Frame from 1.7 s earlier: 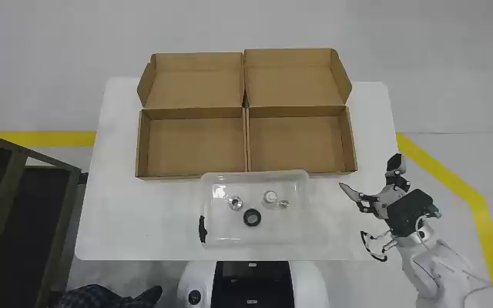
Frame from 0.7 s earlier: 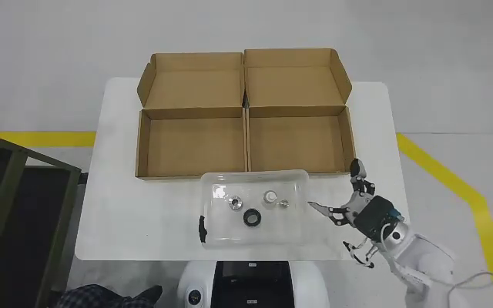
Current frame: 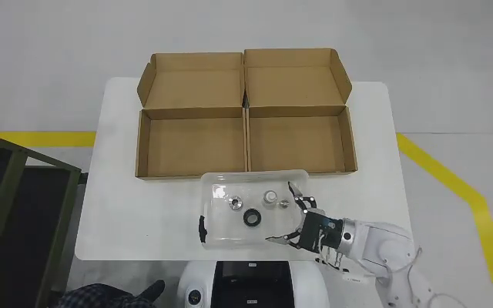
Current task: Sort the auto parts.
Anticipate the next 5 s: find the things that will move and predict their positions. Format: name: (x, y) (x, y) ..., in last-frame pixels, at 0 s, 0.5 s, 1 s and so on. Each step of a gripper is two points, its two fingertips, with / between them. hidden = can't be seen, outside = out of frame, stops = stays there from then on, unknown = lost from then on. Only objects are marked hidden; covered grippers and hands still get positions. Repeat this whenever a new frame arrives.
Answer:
small white bottle: (270, 199) (270, 199) (270, 199) (269, 199) (268, 199) (263, 192) (264, 162) (295, 135) (312, 121) (319, 115) (306, 120)
robot's right gripper: (266, 243)/(283, 186) (266, 237)/(279, 184) (263, 227)/(274, 182) (263, 215)/(270, 187) (261, 206)/(265, 190) (257, 202)/(262, 184) (257, 172)/(267, 152) (289, 143)/(302, 124) (308, 128)/(323, 110) (319, 120)/(335, 103) (303, 123)/(318, 107)

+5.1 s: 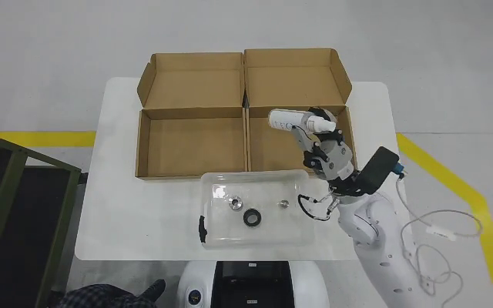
small white bottle: (301, 122) (279, 143) (274, 145) (270, 145) (266, 145) stops
robot's right gripper: (295, 127)/(310, 111) (271, 148)/(283, 133) (267, 148)/(277, 135) (256, 151)/(264, 138) (255, 149)/(262, 136) (253, 153)/(268, 130) (258, 160)/(282, 114) (269, 200)/(283, 142) (273, 239)/(278, 182) (282, 238)/(282, 185) (282, 226)/(281, 188)

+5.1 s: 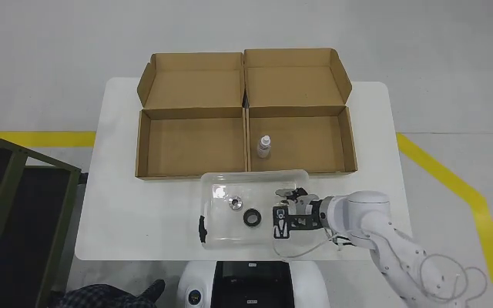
metal part with yellowish cap: (283, 204) (283, 203) (282, 203) (277, 199) (273, 182) (266, 155) (273, 125) (281, 108) (284, 105) (277, 114) (274, 127)
robot's right gripper: (282, 223)/(280, 190) (281, 216)/(279, 193) (280, 207)/(279, 202) (273, 200)/(273, 195) (265, 184)/(267, 178) (261, 158)/(264, 151) (268, 124)/(273, 116) (281, 112)/(286, 104) (282, 110)/(288, 101) (274, 116)/(280, 108) (268, 137)/(271, 130)

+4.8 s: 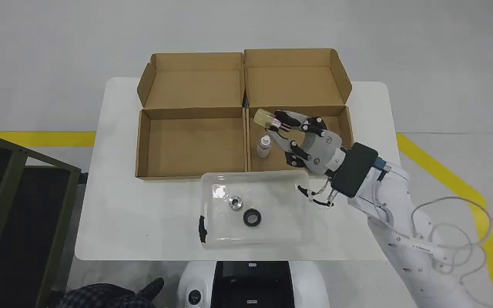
metal part with yellowish cap: (271, 122) (279, 134) (287, 147) (290, 152) (289, 152) (288, 152) (289, 152) (290, 154) (288, 156) stops
robot's right gripper: (268, 126)/(273, 119) (274, 151)/(277, 145) (283, 155)/(286, 150) (282, 153)/(284, 148) (281, 151)/(282, 146) (281, 147)/(282, 142) (278, 150)/(284, 130) (287, 141)/(295, 117) (277, 171)/(285, 141) (259, 215)/(263, 181) (259, 235)/(261, 196)

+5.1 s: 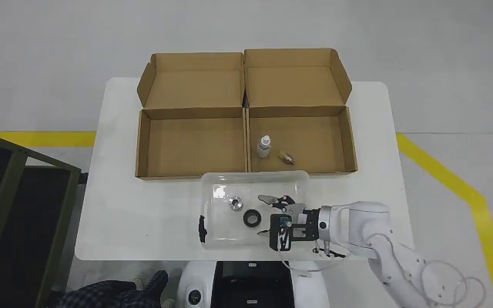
black cylindrical bushing: (252, 218) (252, 218) (252, 218) (251, 216) (255, 203) (254, 178) (249, 160) (240, 156) (232, 161) (222, 170) (222, 163)
robot's right gripper: (259, 237)/(260, 197) (255, 239)/(255, 200) (248, 238)/(248, 206) (247, 228)/(248, 206) (250, 217)/(251, 193) (251, 192)/(253, 165) (242, 176)/(246, 146) (234, 174)/(237, 142) (228, 178)/(230, 146) (215, 189)/(215, 160) (216, 175)/(218, 151)

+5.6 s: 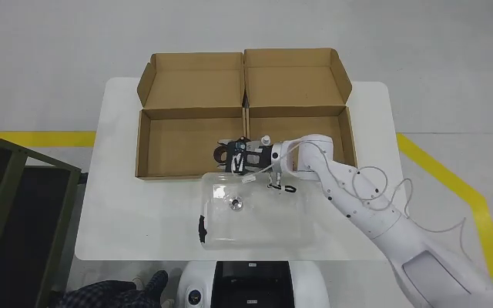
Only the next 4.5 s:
robot's right gripper: (218, 167)/(220, 145) (221, 164)/(223, 143) (221, 166)/(222, 146) (222, 161)/(223, 138) (221, 155)/(223, 127) (235, 209)/(237, 151) (233, 241)/(234, 182) (231, 241)/(233, 187) (232, 234)/(235, 184) (228, 221)/(230, 198)

